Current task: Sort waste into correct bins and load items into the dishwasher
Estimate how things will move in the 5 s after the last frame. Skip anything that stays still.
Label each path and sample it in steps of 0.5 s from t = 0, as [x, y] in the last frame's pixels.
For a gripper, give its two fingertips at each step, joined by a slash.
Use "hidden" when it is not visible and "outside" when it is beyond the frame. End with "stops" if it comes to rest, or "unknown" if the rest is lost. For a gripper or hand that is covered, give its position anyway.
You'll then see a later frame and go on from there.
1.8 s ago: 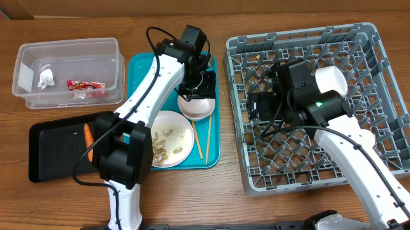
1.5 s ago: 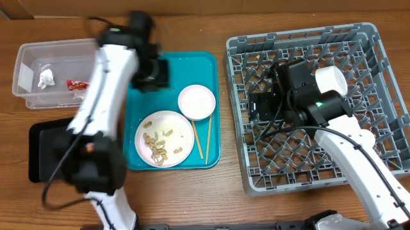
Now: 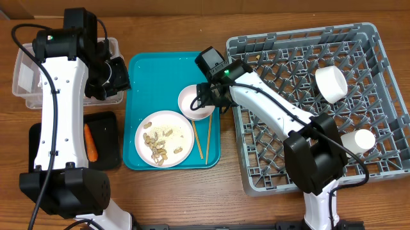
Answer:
small pink bowl: [197, 102] [197, 102] [197, 103] [200, 96] [290, 47] [334, 59] [319, 68] [313, 70] [296, 78] [282, 84] [281, 85]
robot's right gripper: [206, 101]/[228, 100] [208, 104]/[225, 103] [215, 108]/[222, 108] [221, 100]/[221, 100] [301, 51]/[301, 51] [339, 73]/[339, 73] [325, 81]/[325, 81] [322, 87]/[322, 87] [295, 98]/[303, 100] [272, 97]/[296, 103] [206, 116]/[229, 112]

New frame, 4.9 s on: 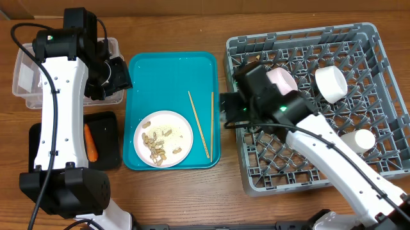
wooden chopstick: [199, 125] [199, 125] [199, 125] [199, 125] [199, 125] [196, 126] [199, 109] [238, 106] [244, 120] [243, 124] [243, 124]
robot's right gripper: [218, 107]/[242, 105] [200, 128]/[214, 125] [196, 133]/[208, 128] [197, 136]/[209, 131] [197, 135]/[205, 131] [201, 133]/[202, 133] [201, 120]/[202, 120] [249, 108]/[250, 108] [232, 99]/[243, 97] [207, 120]/[216, 118] [207, 126]/[216, 125]

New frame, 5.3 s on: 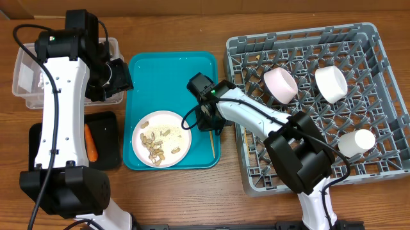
pink plate: [161, 139] [161, 139] [161, 139] [161, 139] [161, 139] [161, 139] [161, 139] [160, 133] [156, 124] [153, 128] [153, 129]
wooden chopstick: [209, 124] [220, 114] [251, 111] [252, 120] stops
rice and peanut scraps: [160, 142] [160, 142] [160, 142] [160, 142] [160, 142] [160, 142] [160, 142] [158, 137] [154, 128] [151, 132] [151, 133]
robot's left gripper: [113, 95]/[133, 88] [113, 95]/[133, 88] [113, 95]/[133, 88] [115, 95]/[134, 88] [165, 109]/[184, 105] [186, 123]/[201, 118] [184, 128]/[198, 122] [190, 123]/[194, 122] [185, 113]/[186, 113] [179, 127]/[183, 126] [181, 125]/[181, 125]
robot's right gripper: [212, 126]/[213, 126] [221, 104]/[222, 104] [251, 109]/[252, 109] [248, 101]/[257, 100] [299, 95]/[314, 98] [299, 97]/[315, 100] stops

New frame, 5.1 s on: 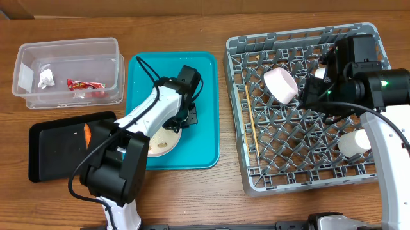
pink plate: [152, 129] [148, 124] [142, 122] [134, 121] [119, 124] [115, 128] [116, 130] [115, 129] [114, 128] [110, 126] [107, 121]
rice and peanut scraps: [151, 133] [146, 128] [140, 127] [131, 126] [117, 130] [107, 135] [105, 139] [103, 141] stops
robot's left gripper: [181, 125]/[181, 125] [178, 118]/[178, 118] [174, 116]/[174, 116] [162, 115]/[162, 115] [147, 112]/[147, 112] [138, 113]/[138, 113] [137, 116]/[137, 116] [129, 115]/[129, 115] [121, 113]/[121, 113] [120, 112]/[120, 112] [110, 106]/[110, 106]

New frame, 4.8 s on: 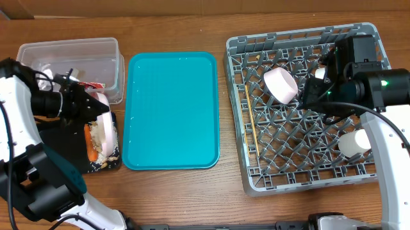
pink plate: [105, 124] [110, 116] [110, 115] [111, 115] [165, 102] [183, 120] [183, 121] [183, 121] [183, 121] [183, 121] [181, 125]
robot's left gripper: [110, 109]/[110, 109] [111, 103]/[111, 103] [111, 103]/[111, 102] [115, 103]/[115, 103] [182, 101]/[183, 101] [207, 120]/[210, 120] [149, 103]/[159, 100] [89, 113]/[107, 103] stops
robot's right gripper: [299, 100]/[315, 103] [299, 100]/[315, 103] [299, 100]/[315, 103] [299, 99]/[315, 102] [299, 98]/[315, 101] [299, 100]/[315, 103] [280, 95]/[302, 98] [201, 116]/[222, 111] [206, 127]/[221, 127] [207, 128]/[219, 128] [206, 133]/[215, 133]

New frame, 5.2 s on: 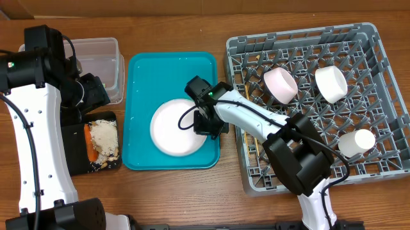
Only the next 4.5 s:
pink plate: [179, 127] [256, 76] [332, 24] [340, 47] [329, 50] [323, 48] [320, 57] [318, 66] [316, 71] [316, 71]
robot's right gripper: [209, 132]/[210, 132] [248, 78]/[248, 78] [357, 59]/[357, 59] [350, 82]/[350, 82] [346, 68]/[346, 68] [341, 66]/[341, 66] [345, 66]/[345, 66] [319, 71]/[323, 72] [313, 65]/[327, 68] [340, 80]/[341, 81]

